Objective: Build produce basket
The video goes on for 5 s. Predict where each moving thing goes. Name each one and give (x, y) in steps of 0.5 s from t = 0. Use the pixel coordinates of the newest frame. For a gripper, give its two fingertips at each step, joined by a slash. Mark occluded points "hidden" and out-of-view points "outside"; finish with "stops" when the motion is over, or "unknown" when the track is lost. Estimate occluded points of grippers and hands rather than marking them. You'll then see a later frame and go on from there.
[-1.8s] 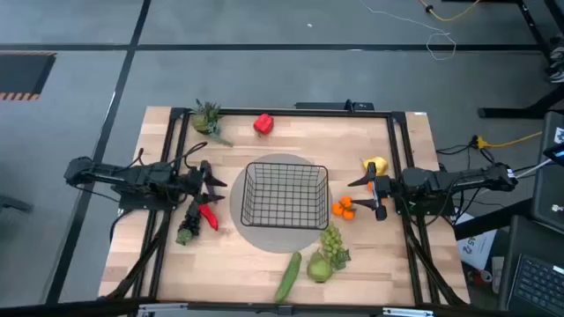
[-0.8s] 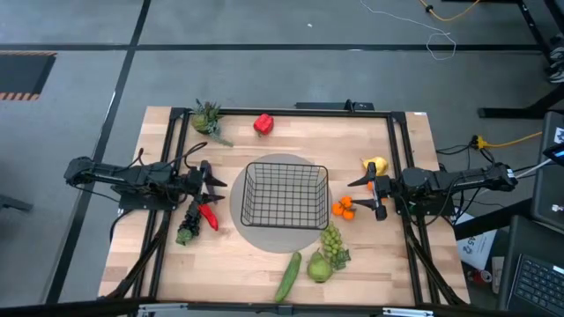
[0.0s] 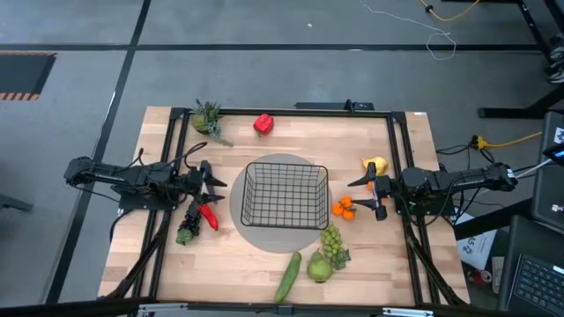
robot's left gripper: (227, 186)/(225, 197) (227, 186)/(225, 197) (227, 182)/(226, 194) (226, 179)/(225, 191) (220, 172)/(220, 185) stops
robot's right gripper: (350, 201)/(348, 186) (351, 202)/(348, 188) (353, 192)/(349, 183) (383, 150)/(393, 143) (387, 180)/(399, 173) (383, 180)/(392, 170) (390, 181)/(399, 172) (389, 182)/(400, 174) (390, 186)/(400, 177) (379, 186)/(389, 178) (380, 189)/(391, 181)

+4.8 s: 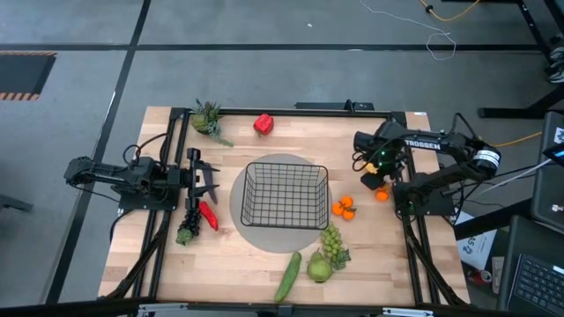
tangerine cluster: (378, 188) (378, 188) (378, 188) (376, 187) (372, 186) (341, 139) (289, 127) (286, 154) (285, 168) (289, 177) (287, 187)
robot's right gripper: (381, 188)/(391, 180) (377, 188)/(387, 181) (380, 188)/(387, 183) (381, 185)/(382, 185) (377, 186)/(377, 186) (345, 139)/(345, 139) (297, 129)/(297, 129) (294, 153)/(294, 153) (293, 166)/(293, 166) (295, 177)/(294, 175) (294, 191)/(292, 186)

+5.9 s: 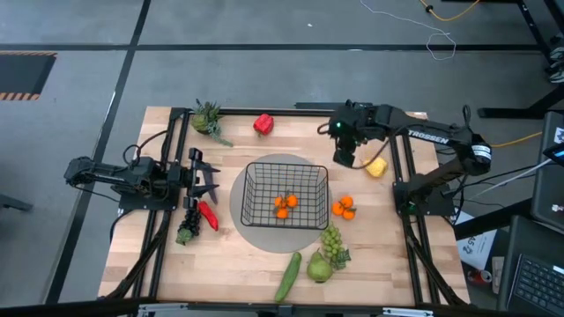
yellow pear: (375, 166) (375, 166) (375, 166) (375, 166) (375, 166) (374, 167) (373, 167) (362, 161) (345, 149) (316, 169) (292, 187)
robot's right gripper: (340, 143)/(342, 138) (350, 148)/(354, 144) (351, 155)/(356, 149) (355, 161)/(361, 153) (357, 162)/(363, 154) (358, 166)/(364, 160) (357, 167)/(358, 167) (353, 152)/(353, 152) (336, 135)/(336, 135) (302, 167)/(302, 167) (299, 179)/(298, 173)

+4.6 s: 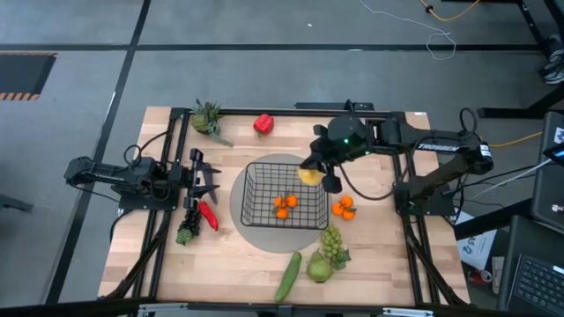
yellow pear: (309, 174) (291, 186) stops
tangerine cluster: (344, 208) (344, 208) (344, 208) (344, 208) (344, 207) (344, 206) (344, 205) (347, 186) (339, 174) (320, 173) (311, 174)
robot's right gripper: (300, 169)/(300, 168) (300, 181)/(298, 172) (338, 185)/(340, 176) (365, 182)/(369, 172) (339, 202)/(343, 195) (343, 207)/(346, 200) (343, 202)/(345, 199) (343, 192)/(343, 191) (341, 155)/(341, 155) (321, 170)/(322, 168) (312, 173)/(315, 161)

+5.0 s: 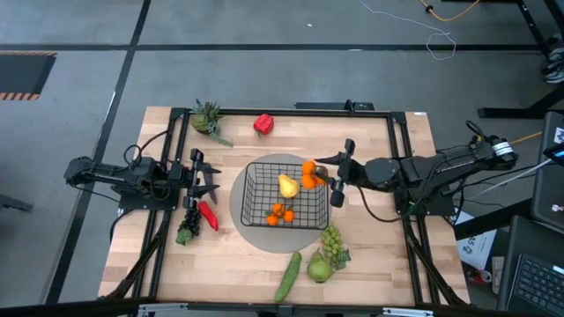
yellow pear: (288, 186) (288, 186) (281, 187) (274, 189) stops
tangerine cluster: (311, 174) (307, 178) (306, 184) (306, 191) stops
purple eggplant: (209, 182) (209, 182) (209, 182) (209, 182) (209, 182) (209, 182) (208, 183) (207, 183) (210, 178) (232, 158) (260, 158)
robot's left gripper: (221, 172)/(220, 185) (221, 172)/(220, 185) (221, 172)/(220, 185) (217, 159)/(215, 170) (212, 147)/(217, 151) (207, 168)/(216, 169) (203, 181)/(213, 180) (204, 186)/(214, 186) (207, 182)/(210, 182) (233, 154)/(235, 156) (262, 157)/(265, 164)
robot's right gripper: (312, 173)/(315, 161) (310, 177)/(313, 166) (310, 180)/(311, 169) (329, 163)/(333, 153) (331, 165)/(335, 154) stops

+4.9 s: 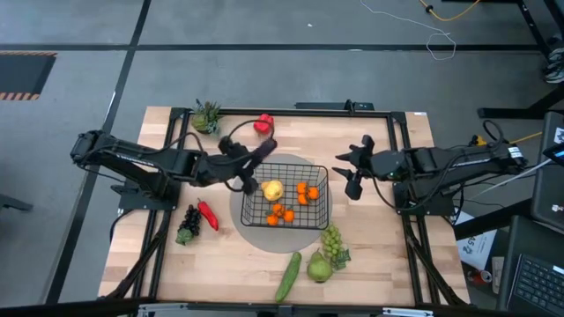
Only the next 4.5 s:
purple eggplant: (259, 156) (264, 166) (270, 176) (275, 187) stops
robot's left gripper: (259, 154)/(262, 160) (266, 162)/(269, 170) (254, 139)/(260, 145) (250, 118)/(256, 121) (254, 133)/(259, 135) (258, 137)/(263, 139) (259, 133)/(264, 135) (259, 135)/(264, 138) (261, 131)/(266, 134) (264, 133)/(264, 133)

